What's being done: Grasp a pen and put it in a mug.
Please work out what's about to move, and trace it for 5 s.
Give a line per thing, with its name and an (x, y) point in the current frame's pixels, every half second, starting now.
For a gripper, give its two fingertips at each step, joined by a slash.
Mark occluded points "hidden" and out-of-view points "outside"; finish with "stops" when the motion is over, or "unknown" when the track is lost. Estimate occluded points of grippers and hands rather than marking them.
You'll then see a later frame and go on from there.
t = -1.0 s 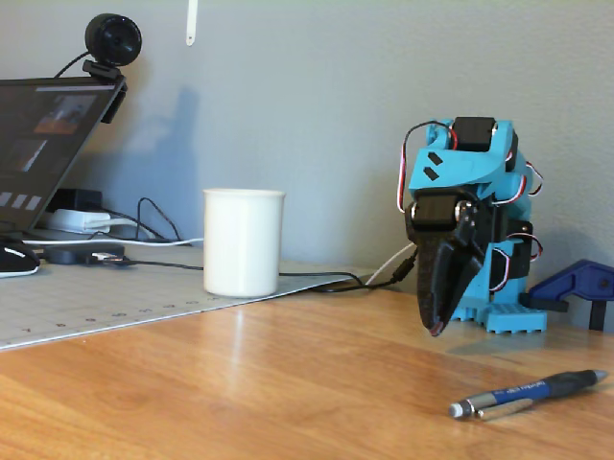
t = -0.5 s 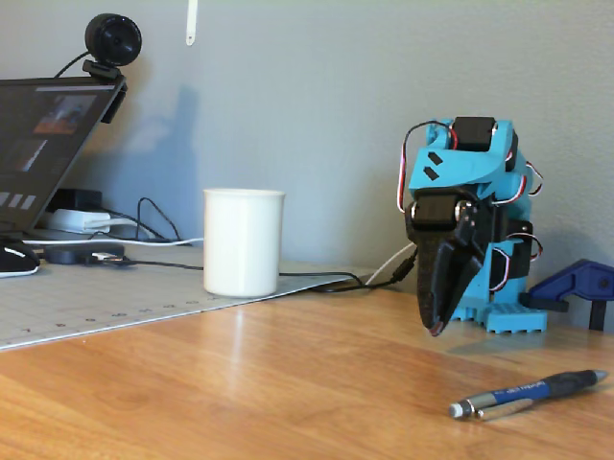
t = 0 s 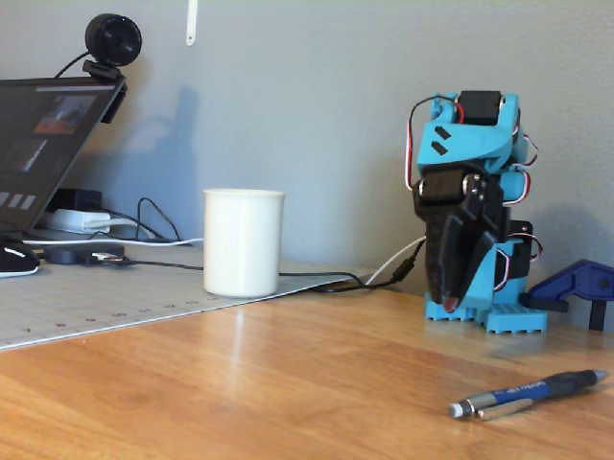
blue and grey pen: (529, 394) (529, 394) (529, 394) (529, 394) (529, 394) (529, 394) (520, 395) (530, 340) (393, 232) (278, 120) (251, 55)
gripper: (445, 313)/(441, 309) (459, 294)/(425, 278) (526, 326)/(469, 323) (540, 367)/(445, 368) (522, 400)/(430, 393) (518, 413)/(468, 409) (517, 412)/(499, 410) (527, 353)/(508, 354) (382, 221)/(364, 222) (245, 78)/(236, 80) (246, 4)/(244, 5)

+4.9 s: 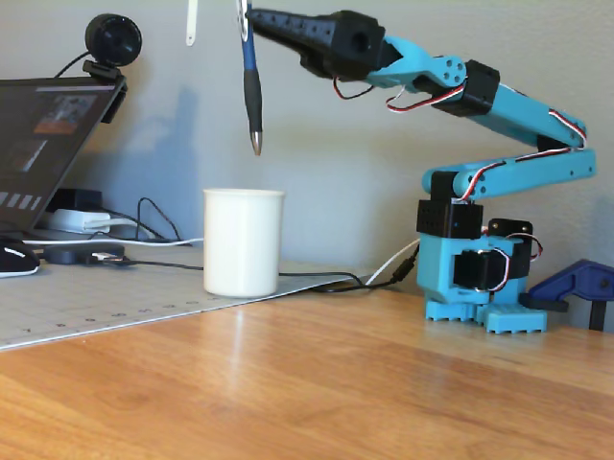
blue and grey pen: (249, 56) (256, 53) (253, 168) (244, 204) (237, 226) stops
gripper: (243, 11)/(240, 13) (250, 16)/(252, 18) (236, 124)/(239, 123) (235, 136)/(240, 135) (232, 66)/(236, 55) (232, 90)/(235, 48) (313, 182)/(312, 157) (373, 257)/(371, 248) (380, 303)/(378, 298) (400, 327)/(399, 325) (400, 327)/(399, 326)

